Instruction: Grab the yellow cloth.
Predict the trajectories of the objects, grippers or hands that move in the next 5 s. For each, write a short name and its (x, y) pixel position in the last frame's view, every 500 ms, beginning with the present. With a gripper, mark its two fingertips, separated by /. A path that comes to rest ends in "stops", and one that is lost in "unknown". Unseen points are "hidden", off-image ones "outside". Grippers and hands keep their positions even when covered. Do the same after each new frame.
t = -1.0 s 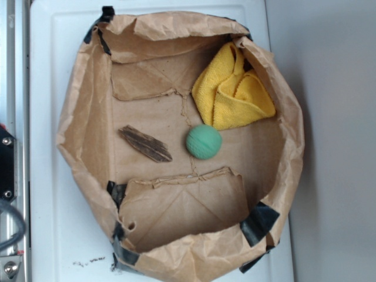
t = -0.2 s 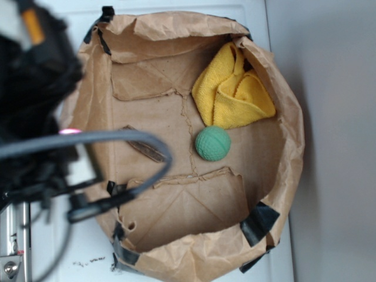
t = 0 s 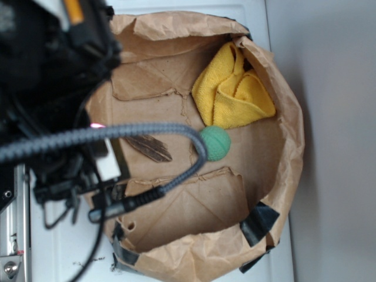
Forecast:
yellow cloth: (231, 93) (231, 93) (232, 93) (232, 93) (233, 94) (233, 94) (233, 94) (236, 95) (239, 95) (239, 96) (233, 96)
green ball: (213, 143) (213, 143) (213, 144) (214, 144) (214, 145) (215, 145) (218, 146) (228, 141) (233, 133) (231, 130) (222, 133)
robot gripper: (110, 132)/(107, 63) (166, 124)/(161, 64) (202, 127)/(199, 79) (213, 121)/(210, 73) (223, 114)/(221, 67) (230, 113)/(228, 66) (224, 130)/(222, 83) (239, 127)/(236, 84) (250, 115)/(247, 89) (247, 111)/(246, 98) (236, 109)/(235, 97)

